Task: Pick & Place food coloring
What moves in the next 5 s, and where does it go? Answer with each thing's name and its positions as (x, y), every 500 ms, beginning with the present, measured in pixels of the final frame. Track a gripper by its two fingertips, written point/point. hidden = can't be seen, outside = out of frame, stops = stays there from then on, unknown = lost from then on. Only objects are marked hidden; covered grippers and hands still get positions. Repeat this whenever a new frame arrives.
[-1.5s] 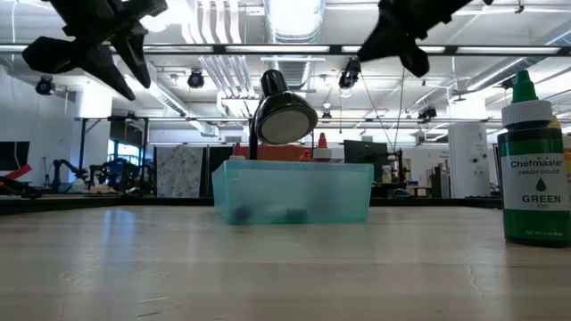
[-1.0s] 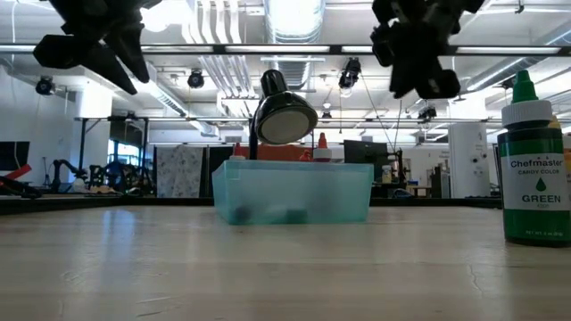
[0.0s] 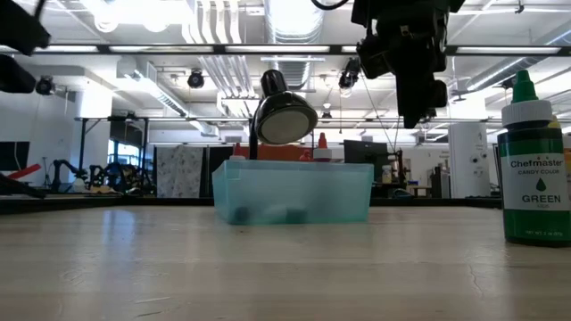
robot's right gripper: (404, 118)/(409, 128) (399, 120)/(403, 129) (389, 122)/(393, 130) (387, 122)/(391, 129) (386, 122)/(390, 129) (381, 121)/(384, 128) stops

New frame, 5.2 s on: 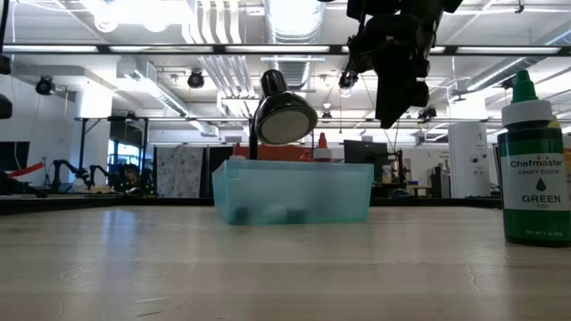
small red bottle: hidden hidden hidden hidden (179, 147) (252, 155) hidden hidden hidden hidden hidden
robot's left gripper: outside outside outside (9, 163)/(3, 163) (199, 122)/(198, 121) (253, 155)/(252, 155) (247, 168)/(247, 168) (247, 183)/(247, 183) (251, 184)/(251, 184) (255, 176)/(254, 176) (229, 122)/(227, 122)
robot's right gripper: (380, 121)/(384, 128) (380, 121)/(384, 128) (380, 121)/(384, 128) (376, 110)/(381, 117) (389, 97)/(394, 103) (390, 98)/(395, 104) (398, 110)/(402, 115) (403, 116)/(407, 121) (409, 124)/(413, 127) stops

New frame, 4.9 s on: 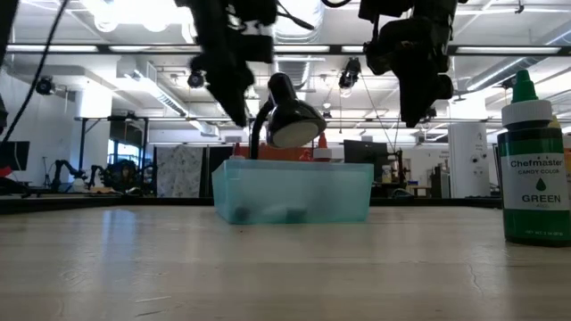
small dark bottle with white cap: hidden hidden hidden hidden hidden hidden hidden (50, 159) (224, 128) (272, 143) hidden
robot's left gripper: (246, 126)/(244, 126) (126, 96)/(118, 92) outside outside outside outside outside (61, 146)/(56, 146) (235, 108)/(235, 107) (278, 134)/(277, 134) (272, 138)/(271, 138)
robot's right gripper: (407, 123)/(411, 127) (398, 121)/(401, 125) (403, 116)/(406, 121) (402, 116)/(406, 121) (402, 116)/(405, 121) (402, 116)/(405, 121) (402, 115)/(406, 120) (399, 108)/(401, 112) (402, 113)/(404, 117) (411, 119)/(412, 122) (413, 122)/(415, 125)

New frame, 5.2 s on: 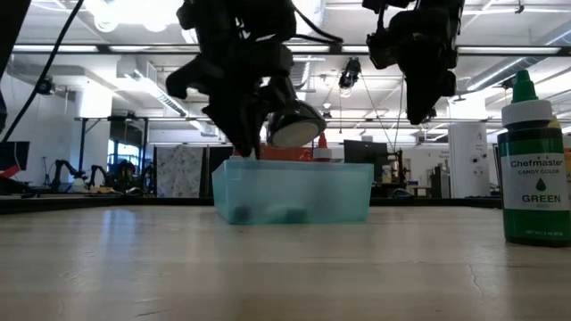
translucent teal bin: (293, 192) (287, 192) (279, 192) (273, 192) stops
robot's left gripper: (255, 155)/(253, 155) (250, 176)/(248, 176) (243, 194)/(240, 195) (249, 190)/(238, 193) (255, 139)/(245, 142) (234, 72)/(230, 71) (190, 37)/(185, 27) (140, 69)/(130, 57) (159, 72)/(152, 61) (164, 39)/(159, 26) (168, 42)/(164, 30)
robot's right gripper: (413, 122)/(415, 124) (411, 126)/(413, 128) (407, 125)/(409, 128) (405, 124)/(408, 128) (410, 125)/(414, 130) (418, 110)/(423, 119) (458, 75)/(458, 85) outside/(514, 10) outside (492, 7)/(483, 40) outside/(530, 77)

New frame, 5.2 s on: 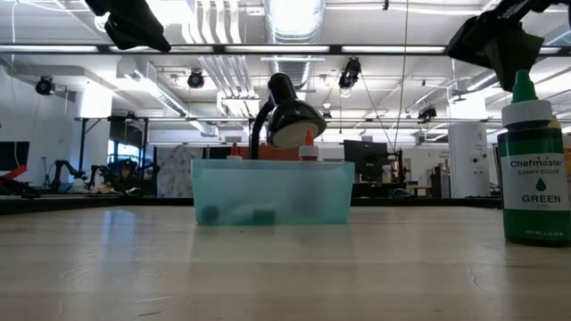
green food coloring bottle: (536, 168) (534, 168) (531, 168) (530, 168) (531, 168) (461, 152) (377, 143) (316, 147) (279, 158) (276, 172) (278, 177)
robot's right gripper: outside/(516, 88) outside/(509, 137) outside/(507, 137) (541, 109)/(489, 126) (540, 112)/(503, 124) (490, 121)/(474, 128) (393, 90)/(394, 93) (314, 101)/(321, 103) (276, 136)/(283, 138) (269, 150)/(277, 152) (271, 151)/(283, 155)

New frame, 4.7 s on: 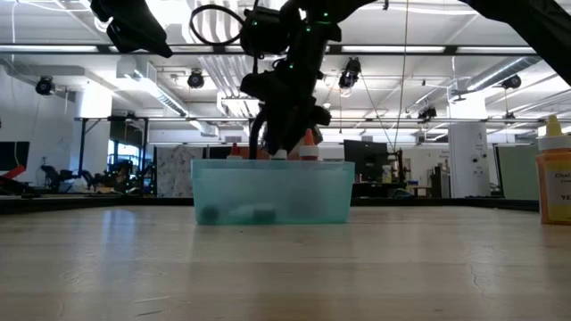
yellow food coloring bottle: (558, 176) (558, 176) (558, 176) (558, 176) (558, 176) (558, 176) (558, 176) (558, 176) (544, 168) (470, 132) (395, 95)
robot's left gripper: (172, 50)/(170, 40) (172, 50)/(170, 40) (172, 51)/(169, 40) (172, 50)/(169, 40) (172, 50)/(169, 40) (174, 57)/(173, 48) (177, 62)/(178, 55) (177, 62)/(178, 55) (178, 63)/(178, 56) (181, 61)/(182, 53) (182, 60)/(182, 53)
robot's right gripper: (275, 154)/(282, 156) (269, 140)/(283, 144) (354, 61)/(358, 71) (494, 71)/(488, 81) outside/(549, 105) outside/(546, 118) outside/(547, 141) outside/(548, 147) (568, 149)/(549, 150) (515, 118)/(507, 121) (407, 72)/(410, 76)

